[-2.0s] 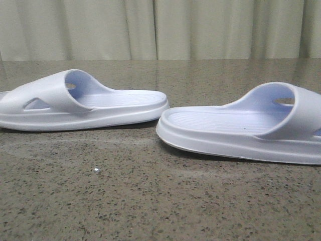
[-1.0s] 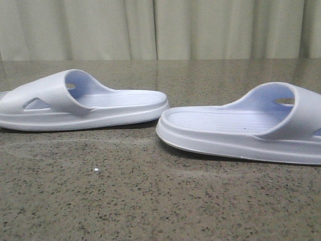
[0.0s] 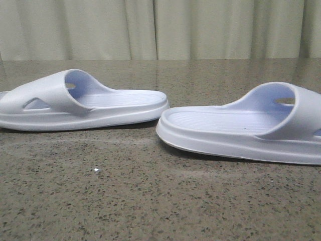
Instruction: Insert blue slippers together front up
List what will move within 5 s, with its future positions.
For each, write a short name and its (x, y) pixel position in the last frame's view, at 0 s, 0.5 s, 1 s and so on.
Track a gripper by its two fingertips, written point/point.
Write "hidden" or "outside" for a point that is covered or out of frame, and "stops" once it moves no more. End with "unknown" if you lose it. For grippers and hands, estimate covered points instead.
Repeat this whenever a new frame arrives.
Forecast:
left gripper: outside outside outside outside outside outside (13, 68)/(0, 105) (16, 67)/(0, 105) (21, 77)/(0, 114) (18, 86)/(0, 118) (14, 95)/(0, 119)

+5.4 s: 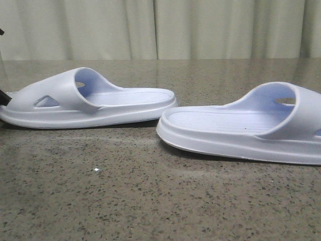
light blue slipper: (86, 102) (83, 53) (103, 3) (93, 11) (92, 14) (92, 18) (92, 19) (92, 19) (92, 19) (92, 17) (92, 15)
light blue slipper: (257, 127) (257, 127) (257, 127) (257, 127) (257, 127) (257, 127) (256, 127) (252, 127) (253, 125) (254, 97) (255, 63)

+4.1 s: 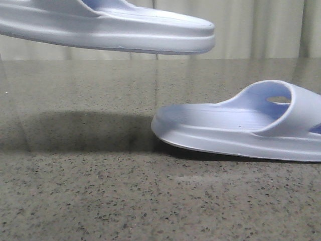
light blue slipper: (92, 19) (92, 17) (92, 14) (93, 12) (94, 5) (105, 1) (117, 2) (128, 2) (125, 3) (123, 4) (120, 6)
light blue slipper: (253, 125) (254, 91) (256, 56) hidden hidden hidden hidden hidden hidden hidden hidden

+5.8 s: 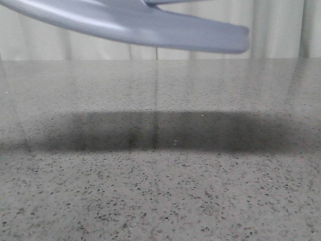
light blue slipper: (115, 12) (107, 59) (107, 86) (109, 95) (109, 102) (110, 110) stops
light blue slipper: (221, 0) (211, 33) (206, 63) (204, 72) (200, 80) (193, 84) stops
left gripper: outside (28, 37)/(18, 59) (35, 54)/(24, 74) (39, 68)/(27, 88) (42, 66)/(24, 98) (32, 69)/(7, 106) outside outside outside outside outside

